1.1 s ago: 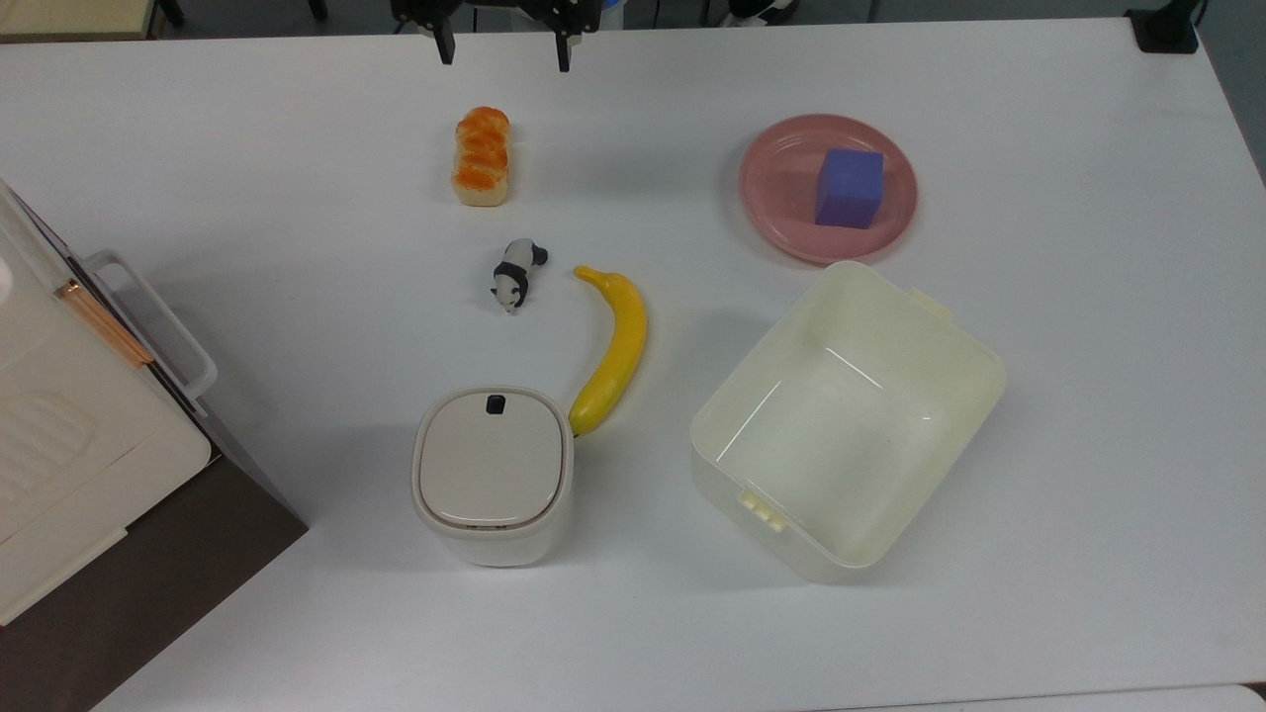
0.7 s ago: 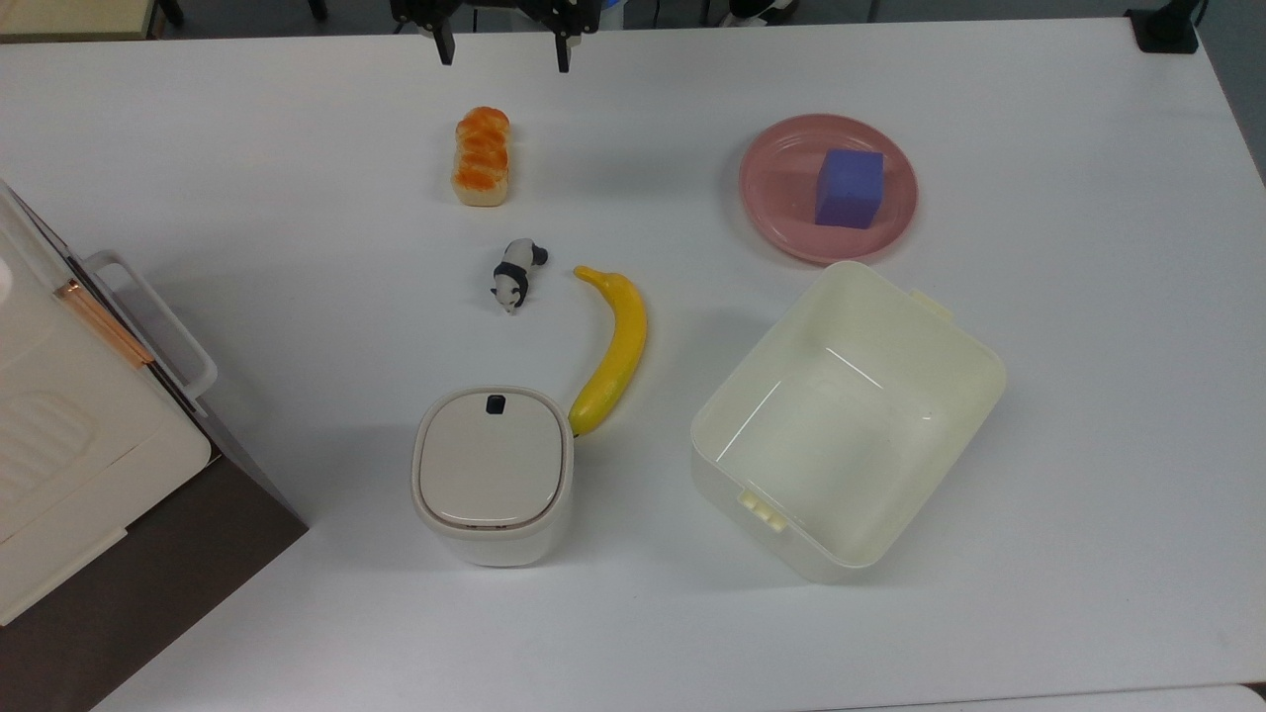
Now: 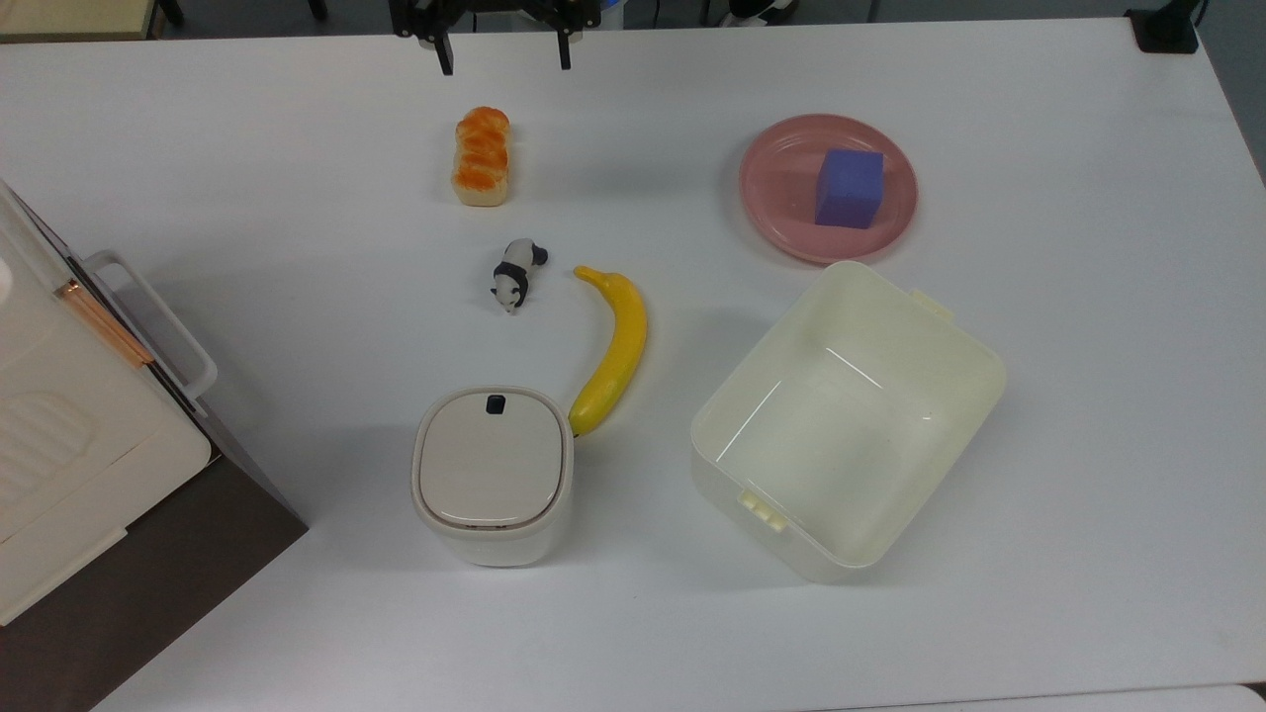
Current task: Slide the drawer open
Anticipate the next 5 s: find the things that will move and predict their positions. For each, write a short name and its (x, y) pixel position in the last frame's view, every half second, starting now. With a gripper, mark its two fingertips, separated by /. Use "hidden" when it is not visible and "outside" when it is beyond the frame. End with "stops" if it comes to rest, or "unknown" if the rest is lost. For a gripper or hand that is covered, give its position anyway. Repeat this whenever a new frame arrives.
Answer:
gripper: (453, 67)/(560, 61) (418, 113)/(519, 83) (351, 203)/(451, 174) (261, 259)/(365, 237) (177, 301)/(280, 282) (152, 321)/(224, 307) (134, 314)/(201, 296) (150, 315)/(190, 303) (158, 313)/(172, 309) (158, 312)/(173, 309) (168, 308)/(183, 305)

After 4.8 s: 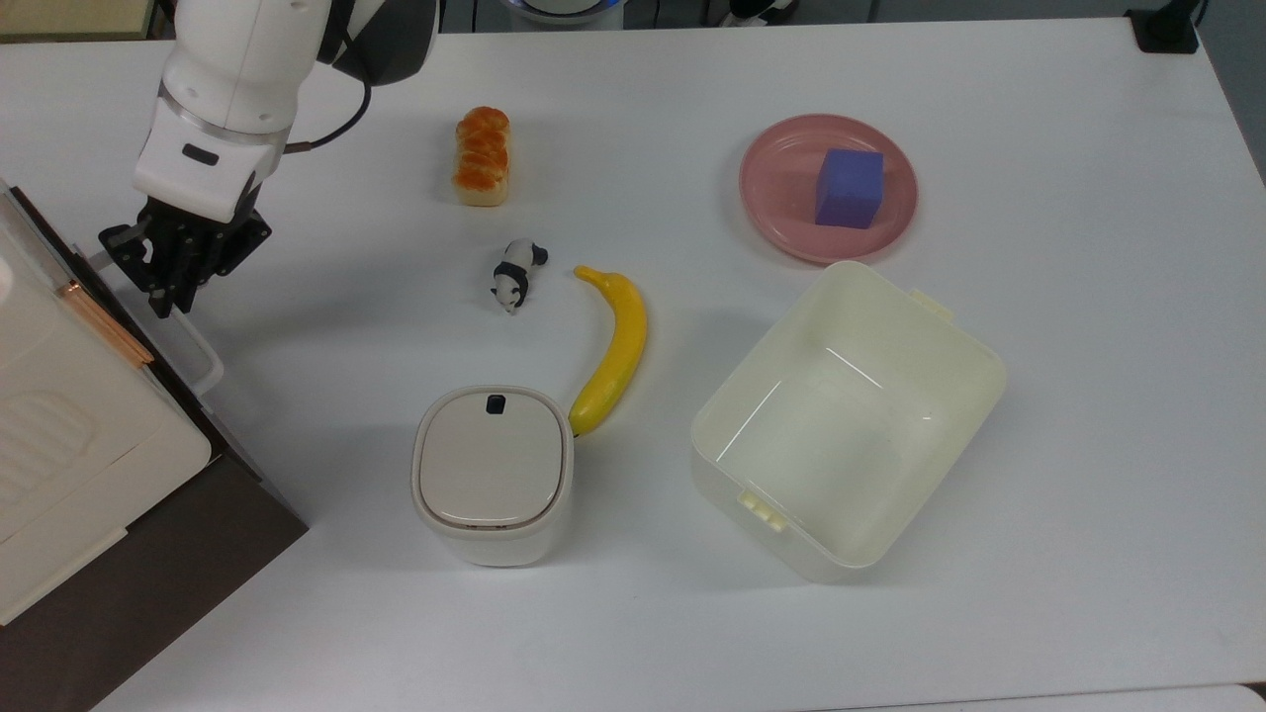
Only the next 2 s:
brown wooden drawer with white handle: (63, 390) (98, 368) (129, 349) (140, 341) (144, 338)
gripper: (160, 311)/(176, 309) (192, 293)/(207, 290) (229, 274)/(243, 271) (249, 270)/(277, 264) (326, 274)/(413, 260)

